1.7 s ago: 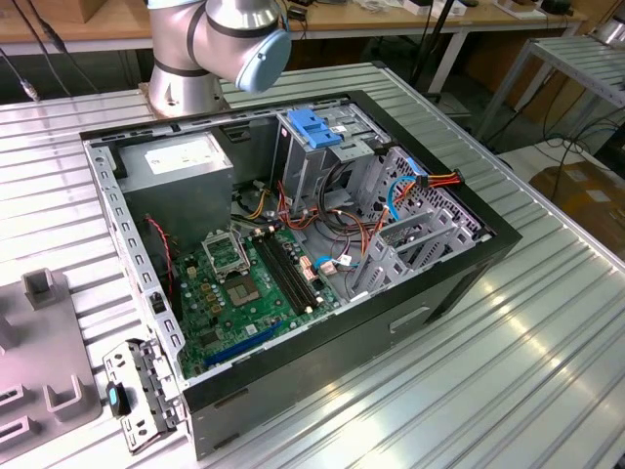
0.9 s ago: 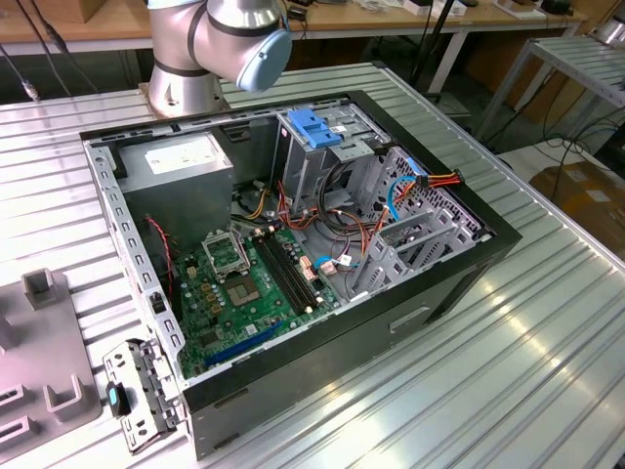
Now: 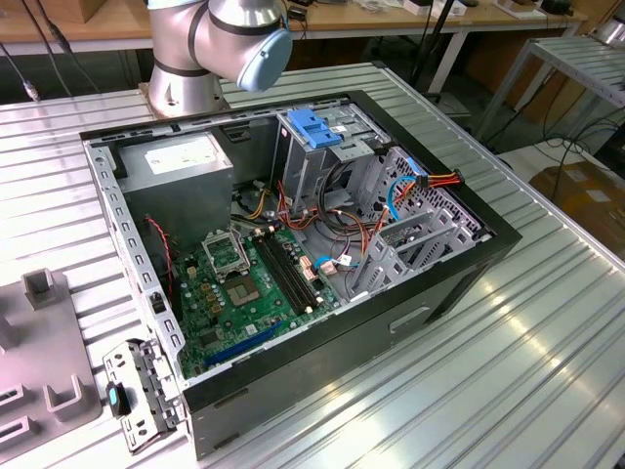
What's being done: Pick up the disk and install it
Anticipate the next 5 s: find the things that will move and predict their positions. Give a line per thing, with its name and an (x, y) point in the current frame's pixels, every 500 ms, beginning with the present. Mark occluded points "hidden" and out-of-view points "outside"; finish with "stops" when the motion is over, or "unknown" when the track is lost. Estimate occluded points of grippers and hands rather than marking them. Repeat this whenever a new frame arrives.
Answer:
hard disk in blue caddy: hidden hidden hidden hidden (5, 154) (7, 145) (11, 131) (14, 124) (16, 119) (19, 112) (24, 104)

